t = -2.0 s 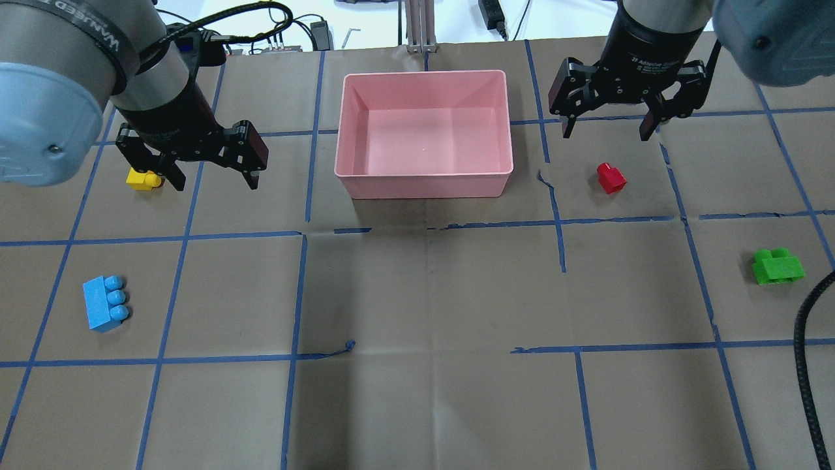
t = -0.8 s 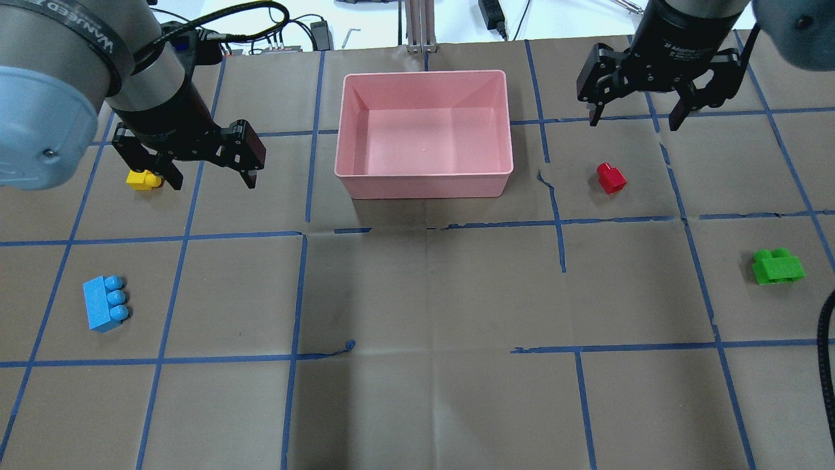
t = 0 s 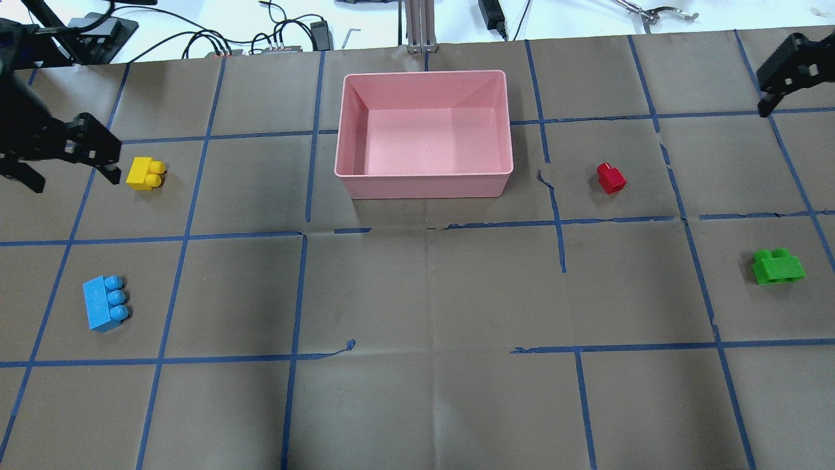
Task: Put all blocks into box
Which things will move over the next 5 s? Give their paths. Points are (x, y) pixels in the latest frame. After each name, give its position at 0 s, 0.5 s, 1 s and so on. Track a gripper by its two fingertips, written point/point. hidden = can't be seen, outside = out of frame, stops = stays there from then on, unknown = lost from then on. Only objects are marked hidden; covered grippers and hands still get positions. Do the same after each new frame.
blue block: (106, 303) (106, 303) (106, 303) (106, 303) (106, 303) (106, 303) (106, 303) (100, 299) (125, 262) (201, 185) (293, 130)
green block: (778, 266) (778, 266) (778, 266) (778, 266) (778, 266) (778, 266) (778, 266) (779, 265) (792, 244) (809, 198) (794, 159)
robot's left gripper: (45, 190)/(115, 181) outside/(9, 238) outside/(38, 257) (44, 279)/(89, 253) (71, 285)/(115, 260) (74, 299)/(119, 275) (86, 309)/(128, 287) (95, 306)/(120, 293) (120, 263)/(123, 261) (194, 187)/(196, 186) (307, 103)/(308, 101)
robot's right gripper: (764, 113)/outside outside (823, 193)/outside (774, 232)/(825, 231) (754, 249)/(802, 246) (748, 256)/(794, 253) (746, 260)/(788, 257) (751, 260)/(784, 258) (768, 243)/(801, 240) (785, 198)/(820, 196) (790, 140)/(829, 137)

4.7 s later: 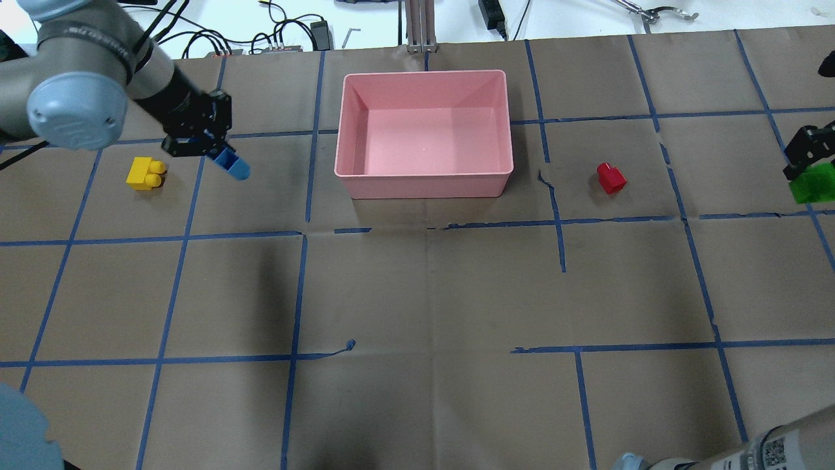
blue block: (227, 159) (326, 115) (403, 116) (417, 149) stops
green block: (814, 183) (784, 147) (740, 120) (676, 108) (584, 88) (496, 100) (463, 138) (457, 166) stops
robot's left gripper: (226, 155)/(228, 153) (345, 89)/(346, 86) (395, 89)/(399, 73) (382, 100)/(395, 67) (261, 125)/(294, 102) (140, 149)/(181, 144) (114, 160)/(155, 162) (115, 174)/(154, 177) (116, 179)/(155, 180) (121, 182)/(157, 181) (129, 183)/(155, 180)
robot's right gripper: (788, 177)/(826, 175) (778, 127)/(817, 125) (709, 111)/(748, 110) (654, 103)/(691, 102) (562, 77)/(598, 77) (465, 92)/(499, 93) (442, 115)/(476, 116) (433, 98)/(480, 101) (482, 68)/(535, 72) (584, 82)/(639, 79) (643, 107)/(694, 97)

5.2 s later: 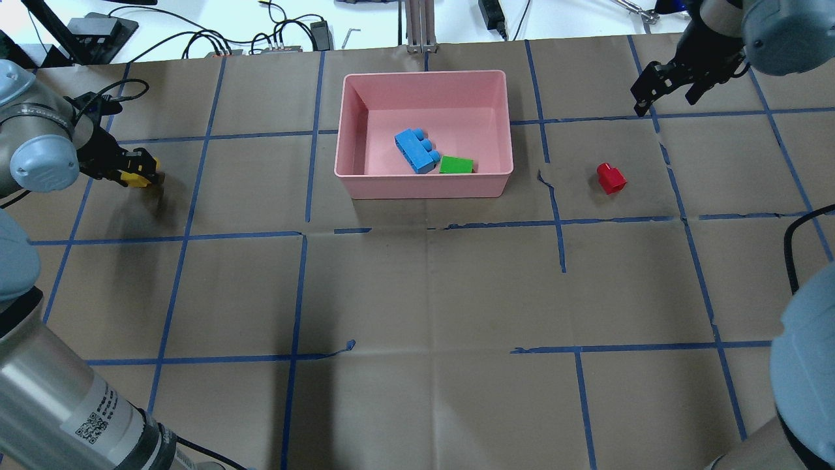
yellow block: (140, 171) (183, 132) (295, 101) (393, 89) (411, 94) (455, 119) (461, 120) stops
red block: (611, 178) (611, 178) (611, 178) (611, 178) (611, 178) (616, 172) (626, 132) (598, 82) (493, 85) (455, 120) (443, 136)
robot's left gripper: (129, 180)/(155, 177) (175, 146)/(203, 135) (288, 119)/(309, 96) (394, 104)/(404, 76) (417, 110)/(425, 80) (408, 115)/(422, 79) (308, 103)/(346, 74) (208, 129)/(264, 124) (171, 139)/(232, 145) (176, 150)/(240, 146) (180, 157)/(244, 153)
robot's right gripper: (638, 113)/(685, 102) (604, 143)/(642, 127) (592, 174)/(626, 157) (590, 177)/(622, 162) (595, 176)/(614, 167) (600, 168)/(611, 163) (609, 128)/(621, 124) (578, 77)/(594, 75) (483, 76)/(499, 77) (439, 100)/(457, 103) (435, 78)/(479, 85)

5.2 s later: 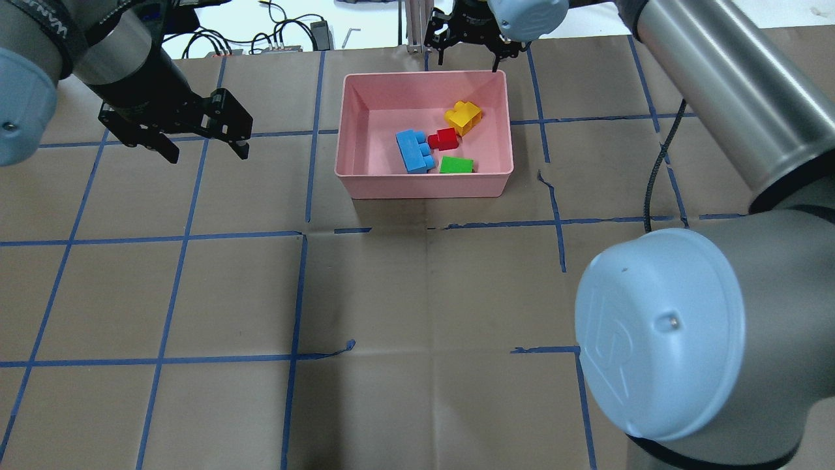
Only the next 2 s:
robot's right gripper: (445, 64)/(494, 71) (520, 70)/(576, 73) (582, 114)/(648, 116) (571, 127)/(641, 125) (572, 127)/(641, 125)

